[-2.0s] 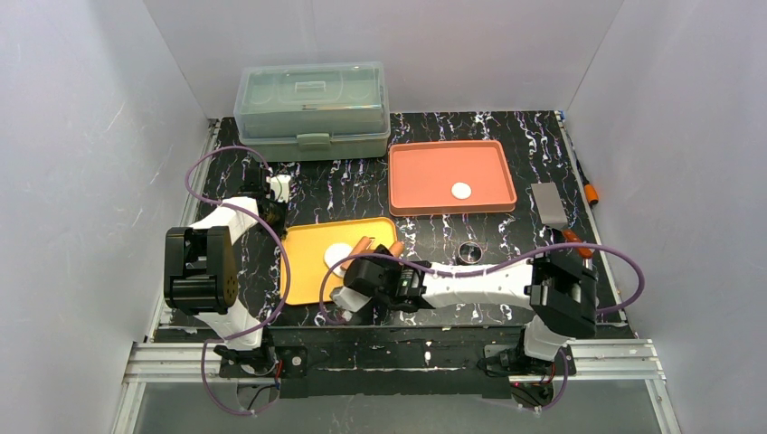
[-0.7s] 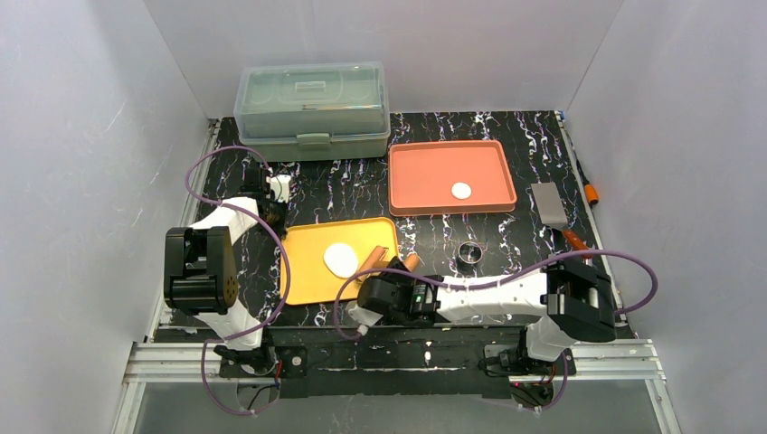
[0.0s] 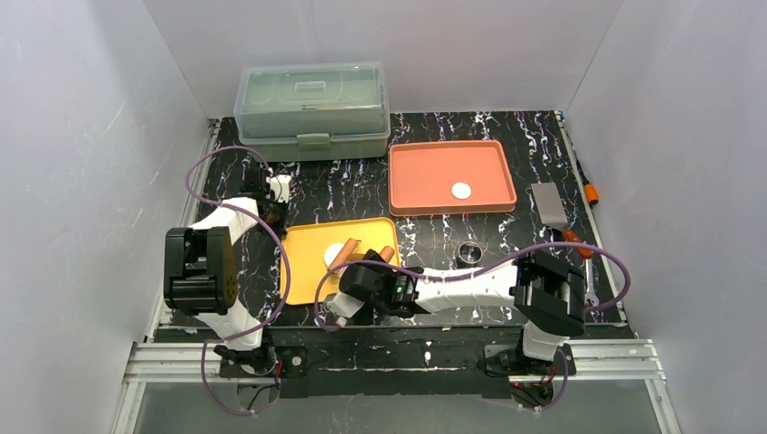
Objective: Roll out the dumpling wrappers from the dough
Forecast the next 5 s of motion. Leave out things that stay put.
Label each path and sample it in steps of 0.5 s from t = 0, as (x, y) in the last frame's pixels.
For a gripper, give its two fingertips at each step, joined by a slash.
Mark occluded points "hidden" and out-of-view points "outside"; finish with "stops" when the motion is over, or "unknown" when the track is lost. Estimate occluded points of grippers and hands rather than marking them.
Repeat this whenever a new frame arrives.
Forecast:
wooden dough roller: (361, 255) (369, 265) (368, 265) (372, 267) (372, 268) (374, 269) (368, 265) (369, 266) (369, 265) (370, 266) (377, 272)
robot's right gripper: (375, 261)/(369, 253) (388, 273)/(381, 265) (386, 274)/(380, 267) (381, 271)/(375, 263) (391, 275)/(384, 268) (387, 273)/(380, 266) (386, 269)/(379, 262) (394, 276)/(388, 269) (387, 270)/(380, 262) (393, 273)/(387, 266) (399, 279)/(392, 271)

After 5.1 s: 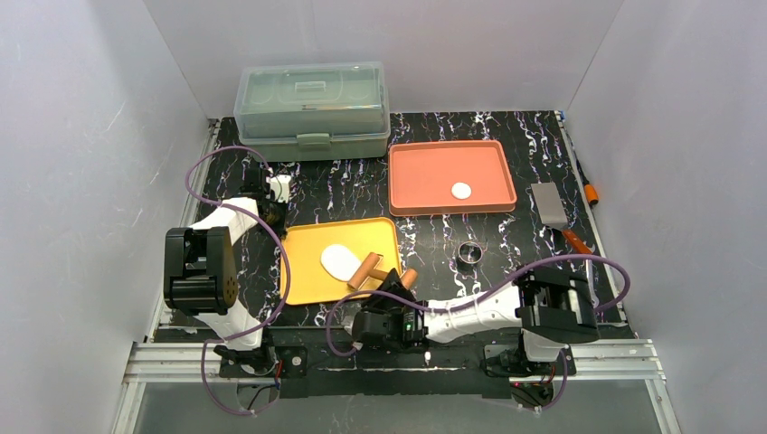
wooden dough roller: (380, 275) hidden hidden (377, 233) (362, 238) (355, 249) (348, 260) (352, 258) (345, 264) (352, 258) (346, 264)
robot's right gripper: (399, 279)/(393, 272) (376, 236)/(375, 223) (364, 222)/(369, 212) (361, 217)/(369, 213) (335, 221)/(343, 217) (339, 233)/(348, 230) (357, 237)/(365, 234) (358, 236)/(366, 232) (355, 237)/(364, 233) (350, 239)/(358, 234) (348, 238)/(357, 234)

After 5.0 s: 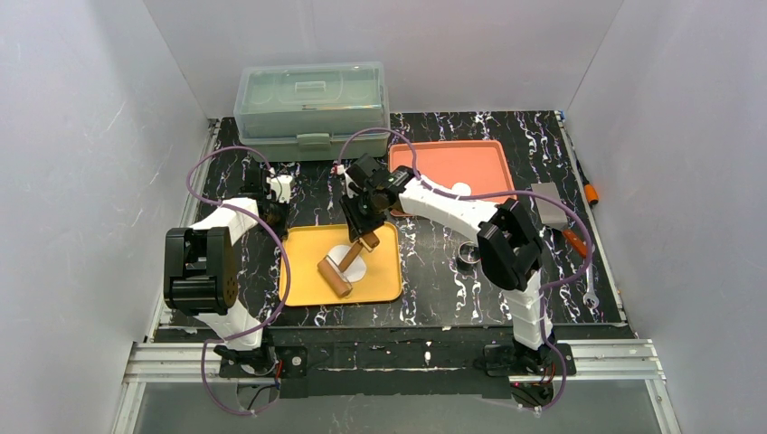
wooden dough roller: (345, 265) (342, 259) (336, 270) (334, 263) (334, 261) (334, 260) (333, 259) (332, 258) (333, 258) (333, 258) (334, 247)
robot's left gripper: (288, 236)/(288, 236) (288, 236)/(288, 236) (291, 215)/(312, 226) (330, 247)/(343, 270) (335, 247)/(340, 256) (339, 252)/(341, 257) (337, 252)/(340, 257) (335, 251)/(338, 256) (337, 250)/(339, 255) (329, 240)/(339, 261) (282, 213)/(303, 228)
robot's right gripper: (351, 239)/(359, 235) (323, 238)/(331, 234) (343, 246)/(352, 244) (340, 233)/(349, 233) (337, 233)/(346, 233) (333, 234)/(351, 234) (339, 240)/(351, 241) (336, 240)/(345, 242) (332, 244)/(340, 246) (333, 245)/(341, 247) (325, 233)/(333, 235)

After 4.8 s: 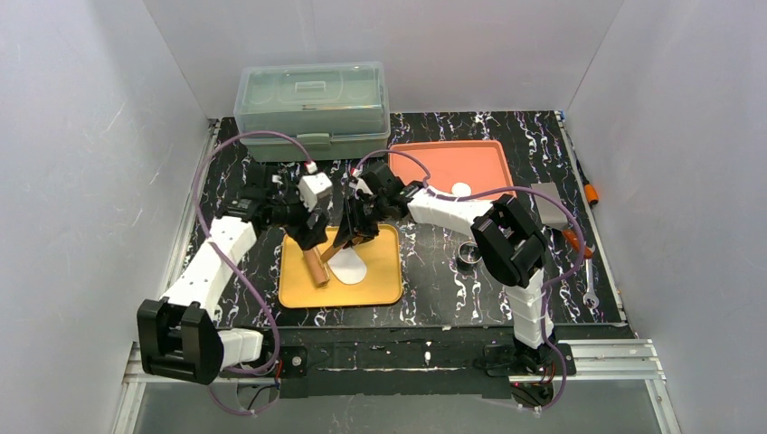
wooden dough roller: (332, 255) (339, 231) (354, 239) (352, 253) (352, 255) (353, 254) (346, 258) (345, 257) (355, 248) (363, 240) (355, 242)
robot's left gripper: (313, 216)/(328, 238) (263, 216)/(288, 225) (268, 254)/(289, 256) (282, 249)/(286, 249) (287, 248)/(287, 248) stops
robot's right gripper: (333, 244)/(341, 246) (334, 219)/(342, 220) (359, 223)/(368, 222) (353, 247)/(362, 246) (357, 243)/(366, 242) (350, 248)/(358, 247) (350, 248)/(358, 247) (350, 248)/(358, 247) (330, 255)/(338, 254) (361, 222)/(370, 221) (366, 230)/(374, 229)

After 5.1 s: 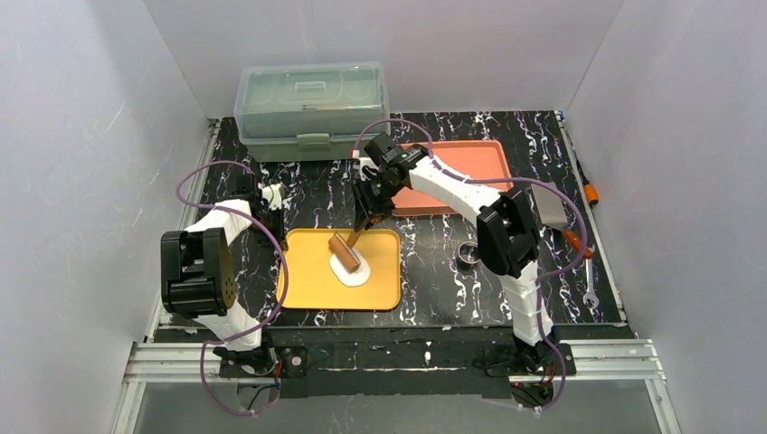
wooden dough roller: (352, 242) (344, 248) (334, 258) (329, 267) (345, 252) (352, 255) (340, 270) (331, 255) (360, 260) (347, 274) (336, 256)
robot's right gripper: (355, 230)/(364, 229) (350, 236)/(358, 234) (339, 250)/(347, 247) (331, 256)/(339, 254) (350, 235)/(359, 233) (354, 248)/(362, 246) (340, 258)/(348, 255) (341, 232)/(349, 229) (362, 258)/(370, 255) (353, 267)/(360, 263) (335, 244)/(343, 241)

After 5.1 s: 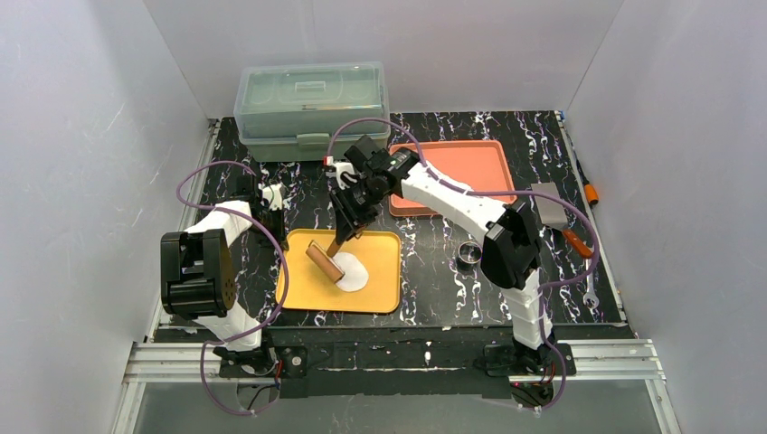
wooden dough roller: (333, 251) (344, 260) (332, 271) (325, 261) (348, 198) hidden hidden (315, 237) (289, 246) (279, 245) hidden
robot's left gripper: (288, 247)/(288, 247) (288, 247)/(288, 247) (288, 247)/(288, 247) (289, 247)/(289, 247) (290, 248)/(290, 248) (293, 251)/(293, 251) (284, 240)/(295, 237) (237, 222)/(258, 217) (229, 220)/(250, 215) (230, 220)/(251, 216) (244, 230)/(264, 226)
robot's right gripper: (337, 242)/(344, 239) (348, 251)/(356, 249) (337, 262)/(345, 259) (321, 252)/(329, 249) (358, 188)/(369, 182) (347, 190)/(357, 185) (315, 235)/(324, 226) (307, 255)/(314, 246) (289, 267)/(298, 259) (290, 283)/(302, 269) (275, 297)/(292, 276)

